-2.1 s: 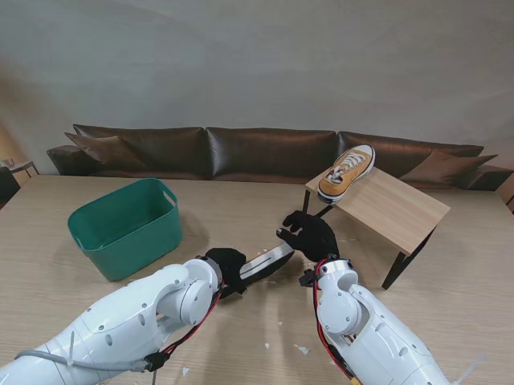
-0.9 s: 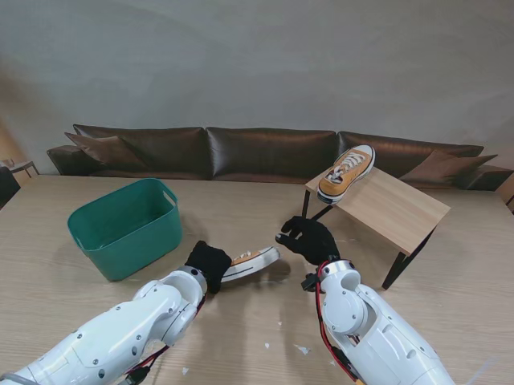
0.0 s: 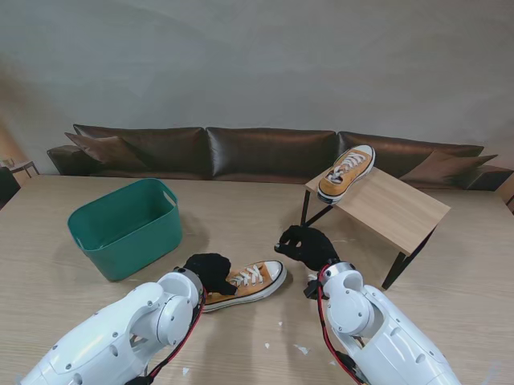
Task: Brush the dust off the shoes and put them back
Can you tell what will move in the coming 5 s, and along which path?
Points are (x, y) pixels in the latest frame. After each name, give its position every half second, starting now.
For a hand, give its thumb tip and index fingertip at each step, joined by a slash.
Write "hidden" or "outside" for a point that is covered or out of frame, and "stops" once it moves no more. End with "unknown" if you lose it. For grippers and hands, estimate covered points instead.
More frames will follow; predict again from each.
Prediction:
orange canvas sneaker: (243, 286) (242, 286) (243, 286) (243, 288) (243, 289) (243, 289) (243, 289) (243, 289) (244, 289) (249, 289) (255, 290)
left hand: (236, 290)/(228, 266) (234, 289)/(227, 266) (238, 283)/(226, 268) (241, 275)/(229, 266) (222, 280)/(210, 271) (202, 293)/(189, 284) (192, 310)/(178, 303) stops
right hand: (275, 247)/(280, 242) (281, 260)/(289, 263) (276, 271)/(284, 269) (276, 269)/(281, 265) (265, 288)/(266, 275) (247, 312)/(245, 289) (224, 326)/(223, 300) (219, 335)/(219, 309) (219, 336)/(218, 308) (223, 337)/(221, 308) (227, 335)/(224, 306)

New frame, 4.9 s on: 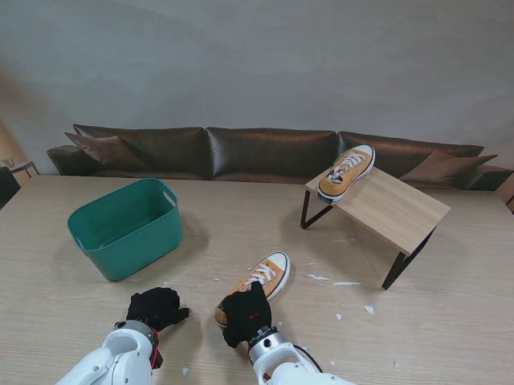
orange canvas sneaker: (254, 290) (262, 290) (264, 276) (278, 241) (300, 205) (324, 183) (348, 176) (359, 180) (367, 182) (372, 186) (372, 188)
left hand: (191, 311)/(177, 305) (190, 310)/(177, 304) (190, 310)/(177, 303) (191, 306)/(179, 299) (192, 304)/(181, 297) (193, 302)/(182, 295) (195, 301)/(183, 293) stops
right hand: (226, 338)/(223, 309) (227, 322)/(229, 294) (227, 302)/(232, 271) (238, 264)/(245, 231) (260, 231)/(265, 197) (287, 211)/(289, 180) (313, 202)/(314, 171) (326, 204)/(328, 174) (338, 205)/(339, 176) (345, 210)/(344, 182) (349, 212)/(346, 183)

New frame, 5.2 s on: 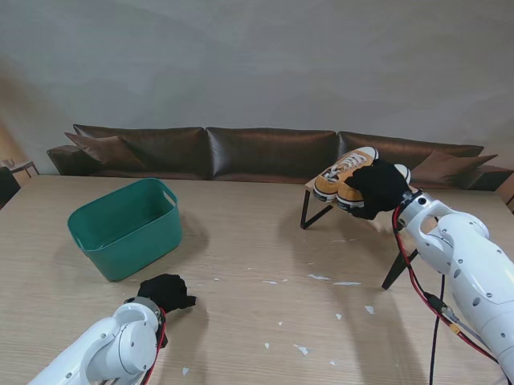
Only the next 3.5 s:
left hand: (197, 300)/(186, 292) (197, 300)/(186, 292) (197, 300)/(186, 292) (198, 299)/(187, 291) (200, 294)/(190, 286) (209, 280)/(200, 269) (221, 269)/(217, 248) (230, 266)/(226, 242)
right hand: (350, 211)/(346, 181) (353, 213)/(346, 185) (346, 198)/(348, 172) (327, 196)/(332, 171) (302, 218)/(303, 192) (288, 242)/(285, 215) (288, 254)/(287, 228) (290, 264)/(291, 241)

